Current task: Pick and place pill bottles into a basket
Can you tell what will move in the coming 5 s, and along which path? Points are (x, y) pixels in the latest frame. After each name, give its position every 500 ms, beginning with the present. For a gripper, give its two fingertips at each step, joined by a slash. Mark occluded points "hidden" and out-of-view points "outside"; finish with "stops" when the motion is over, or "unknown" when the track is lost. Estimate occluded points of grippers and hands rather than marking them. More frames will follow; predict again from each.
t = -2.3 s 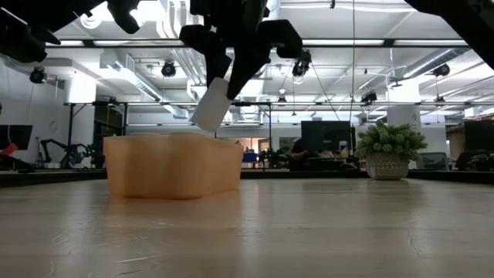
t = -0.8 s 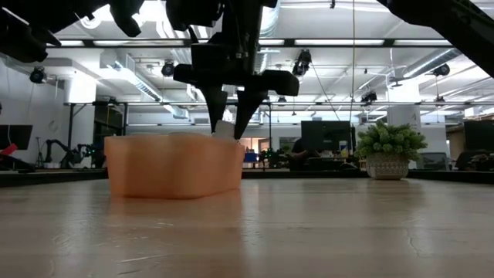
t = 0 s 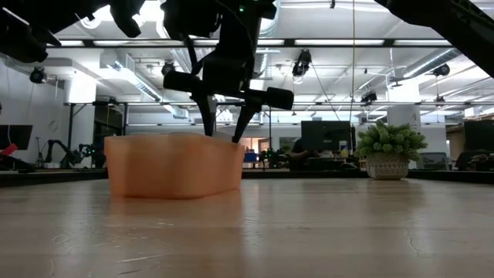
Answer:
robot's left gripper: outside outside outside outside (165, 4)/outside (175, 32)/(171, 10) (151, 31)/(147, 10) (153, 32)/(150, 11) (155, 37)/(152, 18) (143, 35)/(139, 16) (125, 24)/(118, 3)
robot's right gripper: (232, 149)/(212, 145) (230, 149)/(209, 144) (232, 149)/(207, 143) (215, 112)/(199, 104) (243, 29)/(221, 54) (242, 9)/(220, 41) outside/(222, 12) (285, 8)/(282, 25) (283, 15)/(280, 32) (314, 1)/(309, 18) outside/(358, 10)

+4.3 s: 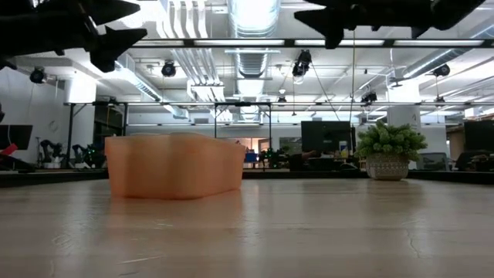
robot's left gripper: (144, 32)/(140, 13) (132, 29)/(127, 9) (122, 25)/(114, 4) (121, 24)/(113, 2) (120, 25)/(112, 4) (126, 43)/(119, 26) (129, 64)/(123, 54) (128, 60)/(122, 50) (125, 63)/(108, 51) (123, 78)/(105, 65) (124, 77)/(106, 65)
robot's right gripper: outside/(291, 16) outside/(343, 12) outside outside outside (392, 29)/(382, 41) (391, 65)/(380, 72) (395, 66)/(382, 72) (396, 66)/(382, 72) (395, 78)/(381, 82) (395, 78)/(381, 82)

